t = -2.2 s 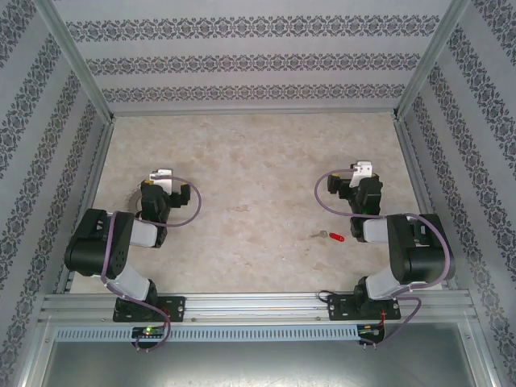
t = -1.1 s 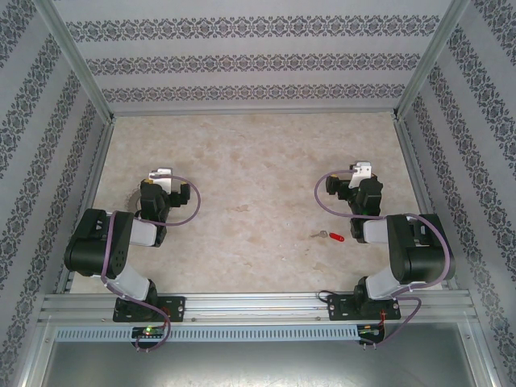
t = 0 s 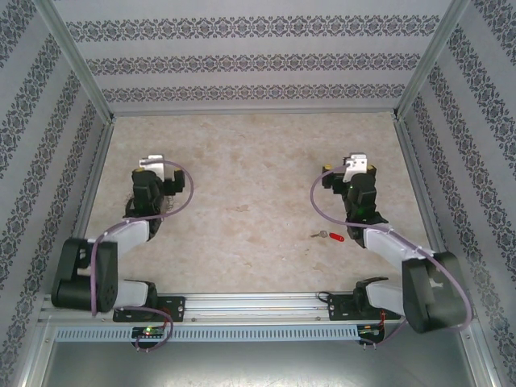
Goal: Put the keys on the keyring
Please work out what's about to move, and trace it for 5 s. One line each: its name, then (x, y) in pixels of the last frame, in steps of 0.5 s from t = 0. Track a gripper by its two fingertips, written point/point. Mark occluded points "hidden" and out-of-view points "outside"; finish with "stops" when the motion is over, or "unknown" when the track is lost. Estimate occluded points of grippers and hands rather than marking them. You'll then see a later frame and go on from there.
metal disc with keyrings: (149, 203) (149, 203) (149, 203) (151, 204) (160, 206) (167, 208) (179, 216) (210, 233) (227, 240) stops
robot's left gripper: (147, 169)/(176, 169) (161, 173)/(187, 166) (162, 193)/(184, 185) (167, 201)/(190, 192) (196, 211)/(219, 205) (172, 208)/(198, 202) (186, 213)/(212, 208) (232, 238)/(253, 239) (210, 210)/(227, 209) (202, 211)/(210, 209) (198, 212)/(206, 210)
robot's right gripper: (330, 165)/(360, 165) (304, 174)/(331, 171) (283, 188)/(308, 182) (287, 177)/(313, 171) (295, 174)/(322, 168) (286, 188)/(310, 181) (287, 189)/(311, 182) (295, 184)/(320, 180) (272, 196)/(294, 189) (239, 200)/(250, 195) (231, 209)/(238, 204)

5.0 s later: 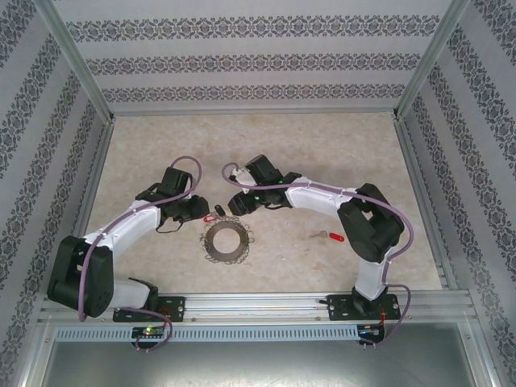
metal disc with keyrings: (227, 240) (227, 240) (227, 240) (227, 240) (227, 240) (227, 240) (227, 239) (229, 235) (233, 232) (238, 231) (238, 231)
robot's right gripper: (231, 209)/(238, 204) (230, 213)/(237, 209) (226, 218)/(231, 214) (225, 217)/(228, 214) (226, 218)/(228, 216) (226, 218)/(227, 217) (228, 214)/(229, 213) (230, 209)/(231, 209) (241, 208)/(244, 207) (249, 213)/(257, 210) (250, 215)/(254, 213)

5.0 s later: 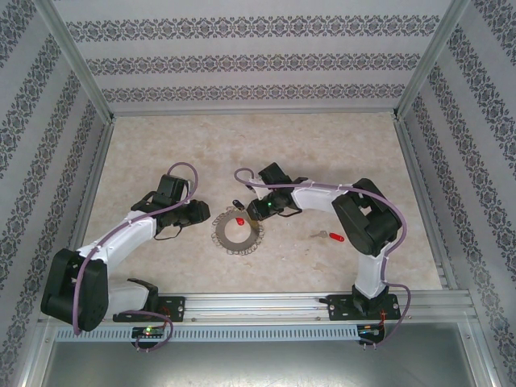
metal disc with keyrings: (238, 231) (228, 226) (226, 233) (227, 234) (227, 234) (227, 235) (227, 235) (227, 235) (227, 235) (226, 234) (232, 234)
robot's right gripper: (250, 215)/(254, 213) (247, 215)/(248, 215) (243, 218)/(244, 217) (247, 222)/(251, 219) (248, 225)/(254, 221) (248, 226)/(253, 222) (247, 224)/(250, 222) (248, 224)/(249, 223) (247, 225)/(249, 224) (248, 225)/(248, 225) (241, 219)/(241, 219)

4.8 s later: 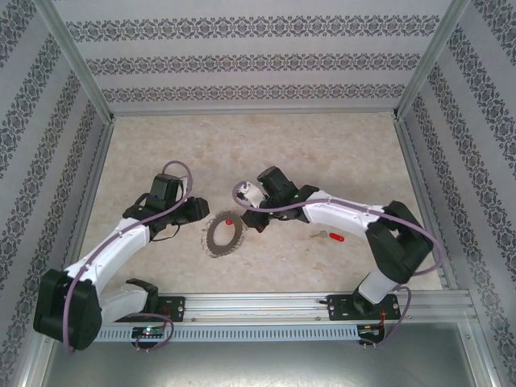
metal disc with keyrings: (224, 234) (243, 235) (243, 242) (244, 246) (245, 247) (244, 247) (243, 247) (244, 248) stops
robot's left gripper: (201, 210)/(208, 209) (219, 210)/(224, 212) (231, 215)/(236, 225) (240, 224)/(242, 233) (243, 227)/(244, 228) (243, 228)/(243, 228) (243, 233)/(243, 233) stops
robot's right gripper: (243, 220)/(243, 220) (242, 219)/(242, 218) (244, 223)/(244, 222) (244, 228)/(244, 227) (245, 228)/(245, 227) (250, 232)/(250, 224) (254, 235)/(254, 229) (252, 237)/(252, 234) (251, 239)/(251, 236) (249, 242)/(249, 238) (249, 237)/(249, 231)

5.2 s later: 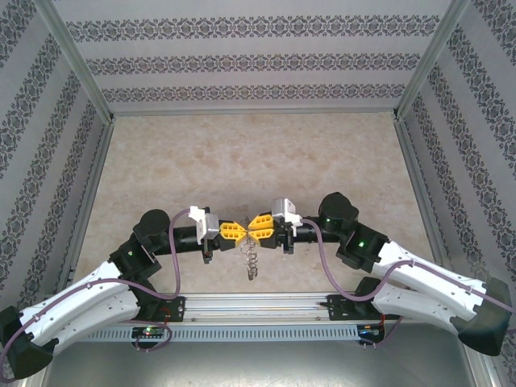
metal disc with keyrings: (249, 249) (247, 250) (247, 249) (248, 246) (246, 245) (247, 246) (249, 247) (249, 248) (247, 248) (242, 247) (238, 244)
robot's left gripper: (246, 233)/(246, 234) (246, 233)/(246, 234) (246, 235)/(246, 235) (242, 224)/(244, 234) (247, 228)/(248, 234) (248, 229)/(249, 235) (249, 230)/(250, 235) (249, 234)/(249, 234) (245, 237)/(245, 237) (237, 232)/(237, 232) (236, 231)/(236, 231)
robot's right gripper: (249, 234)/(249, 228) (247, 237)/(247, 231) (248, 236)/(248, 235) (251, 233)/(251, 232) (249, 234)/(250, 233) (251, 235)/(251, 234) (251, 235)/(251, 234) (249, 241)/(250, 230) (271, 231)/(285, 209) (312, 216)/(337, 216) (319, 220)/(340, 225)

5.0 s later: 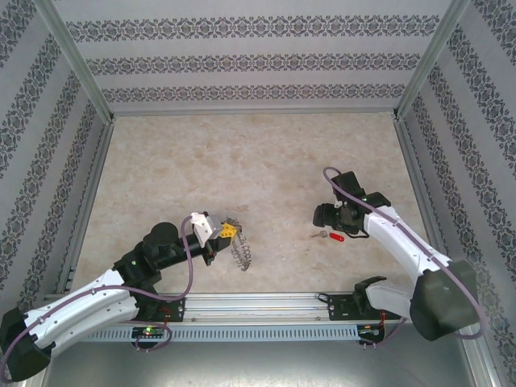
key with red tag: (328, 235) (328, 235) (328, 235) (328, 235) (318, 227) (315, 226) (313, 225) (313, 225) (312, 225) (308, 223) (302, 219)
robot's right gripper: (319, 221)/(340, 225) (305, 228)/(323, 233) (294, 227)/(313, 232) (309, 225)/(332, 236) (295, 216)/(316, 224) (301, 220)/(313, 224) (309, 221)/(313, 222) (311, 221)/(316, 223) (311, 222)/(314, 223) (309, 221)/(310, 221) (286, 219)/(286, 219)

